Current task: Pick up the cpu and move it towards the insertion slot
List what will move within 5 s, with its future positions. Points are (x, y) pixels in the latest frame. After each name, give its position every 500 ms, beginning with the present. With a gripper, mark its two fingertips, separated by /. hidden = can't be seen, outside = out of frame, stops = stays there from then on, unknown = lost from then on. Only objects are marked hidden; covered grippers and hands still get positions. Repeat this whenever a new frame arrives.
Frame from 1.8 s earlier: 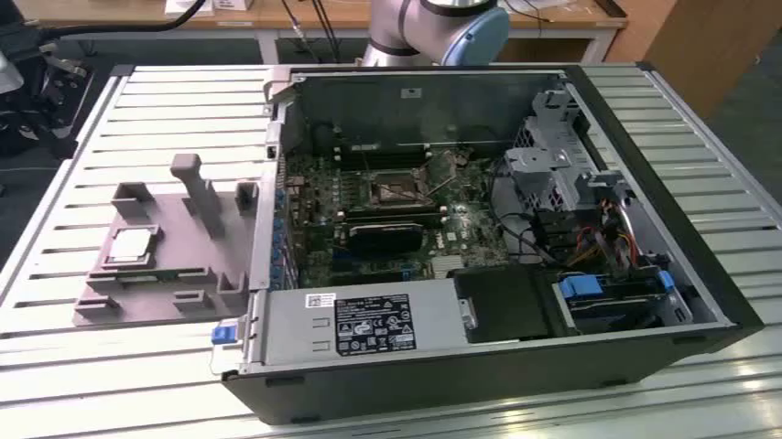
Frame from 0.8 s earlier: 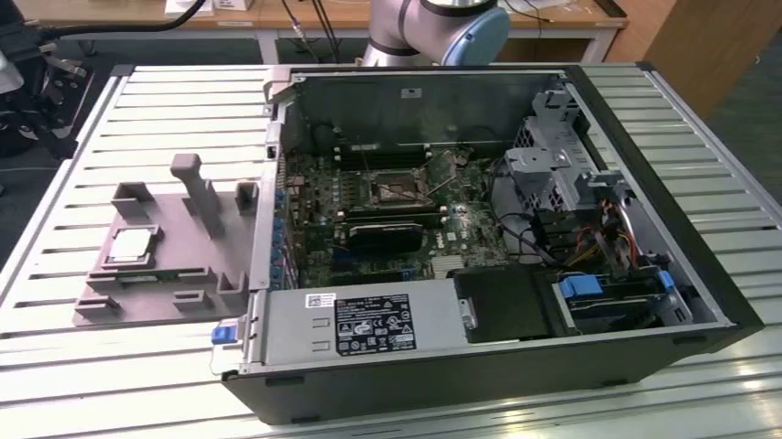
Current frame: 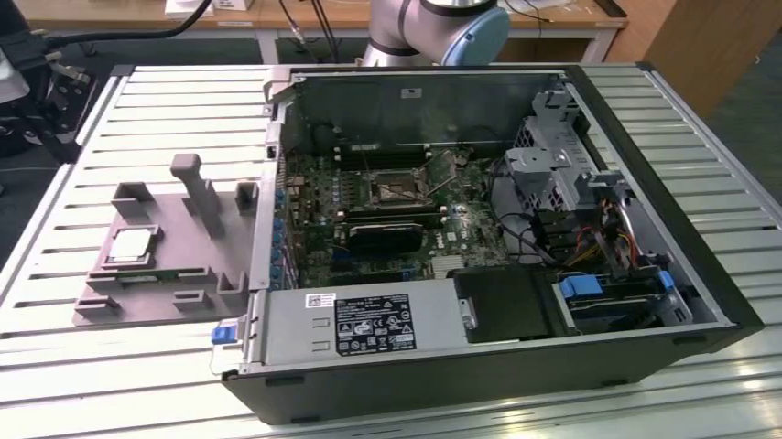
gripper: (78, 163)/(78, 163) (83, 169)/(82, 169) (87, 175)/(87, 175) (91, 181)/(91, 181) (94, 186)/(94, 186) (97, 190)/(97, 190) (99, 195)/(99, 195) (102, 200)/(101, 200) (105, 205)/(105, 205) (109, 210)/(108, 210) (112, 215)/(112, 215)

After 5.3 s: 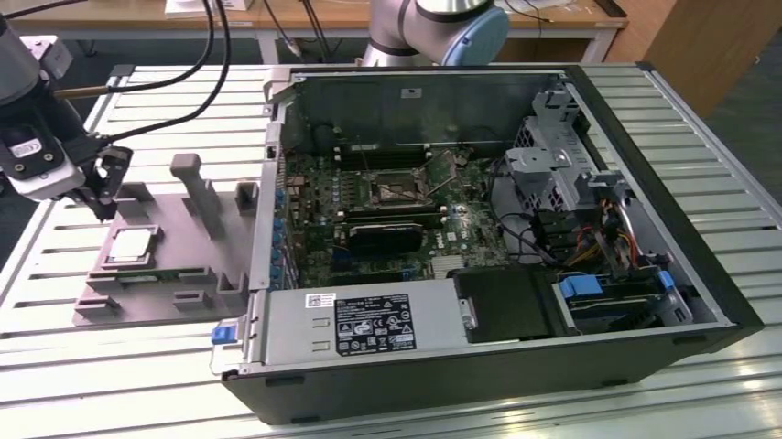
gripper: (115, 217)/(114, 217) (118, 221)/(117, 221) (119, 224)/(119, 224) (122, 228)/(121, 228) (124, 230)/(123, 230) (125, 233)/(125, 233) (127, 236)/(127, 236) (129, 238)/(129, 238) stops

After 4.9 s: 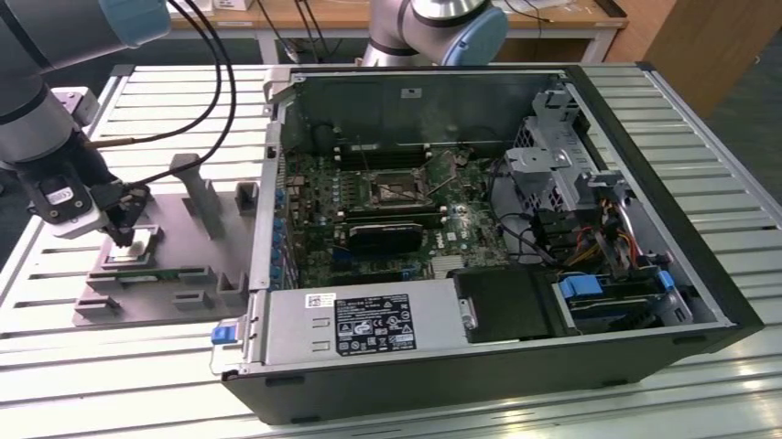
gripper: (132, 242)/(132, 242) (134, 242)/(129, 243) (142, 242)/(122, 243) (148, 241)/(114, 243) (152, 240)/(109, 242) (152, 242)/(110, 244) (153, 243)/(111, 246) (155, 246)/(113, 248) stops

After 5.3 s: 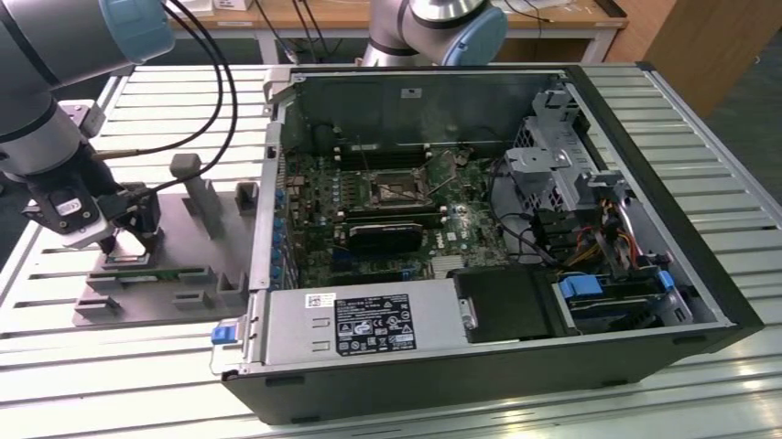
silver square CPU: (129, 245) (127, 241) (124, 238) (121, 234) (118, 229) (113, 223) (107, 218) (103, 212) (98, 206) (92, 200) (87, 194)
gripper: (153, 247)/(119, 249) (153, 247)/(119, 249) (151, 244)/(116, 246) (147, 240)/(113, 242) (144, 236)/(109, 238) (140, 230)/(104, 232) (135, 224)/(98, 226) (132, 219)/(94, 221) (128, 214)/(90, 216) (123, 208)/(85, 210) (118, 201)/(78, 203)

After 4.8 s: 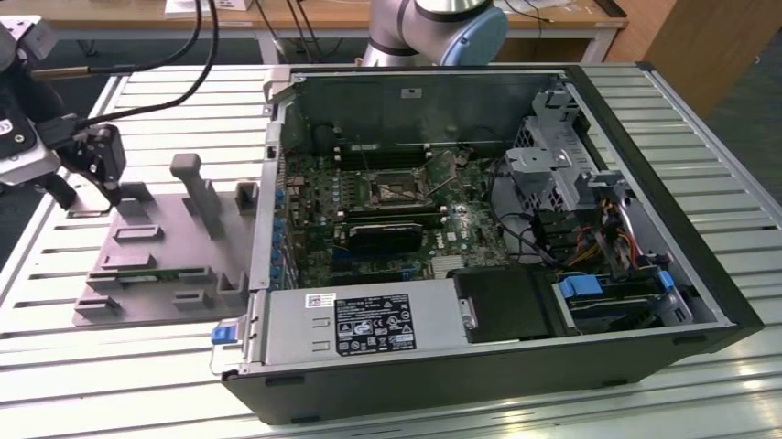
silver square CPU: (89, 196) (84, 190) (78, 184) (73, 178) (67, 171) (61, 165) (55, 158) (49, 151) (43, 145) (39, 141) (36, 138)
gripper: (120, 204)/(81, 206) (115, 198)/(75, 200) (111, 191)/(70, 193) (106, 185)/(64, 187) (101, 178)/(58, 180) (96, 171)/(52, 173) (91, 164)/(46, 166) (86, 159)/(41, 161) (82, 153)/(36, 155) (77, 147)/(31, 149) (72, 141)/(25, 143)

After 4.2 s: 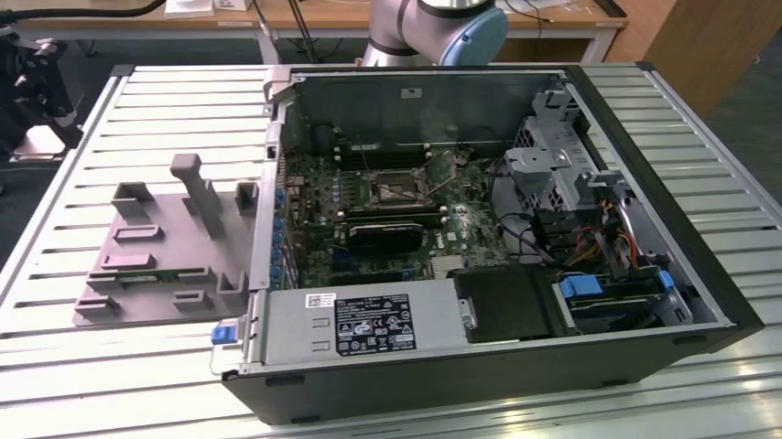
silver square CPU: (40, 143) (38, 140) (35, 137) (33, 134) (33, 132) (43, 131) (54, 130) (66, 129) (80, 128) (94, 128) (108, 127)
gripper: (80, 151)/(34, 153) (75, 145)/(28, 147) (71, 139)/(23, 141) (71, 139)/(23, 141) (73, 139)/(26, 140) (81, 138)/(34, 140) (90, 138)/(43, 140) (102, 138)/(55, 140) (115, 137)/(68, 139) (129, 137)/(82, 139) (144, 137)/(97, 138)

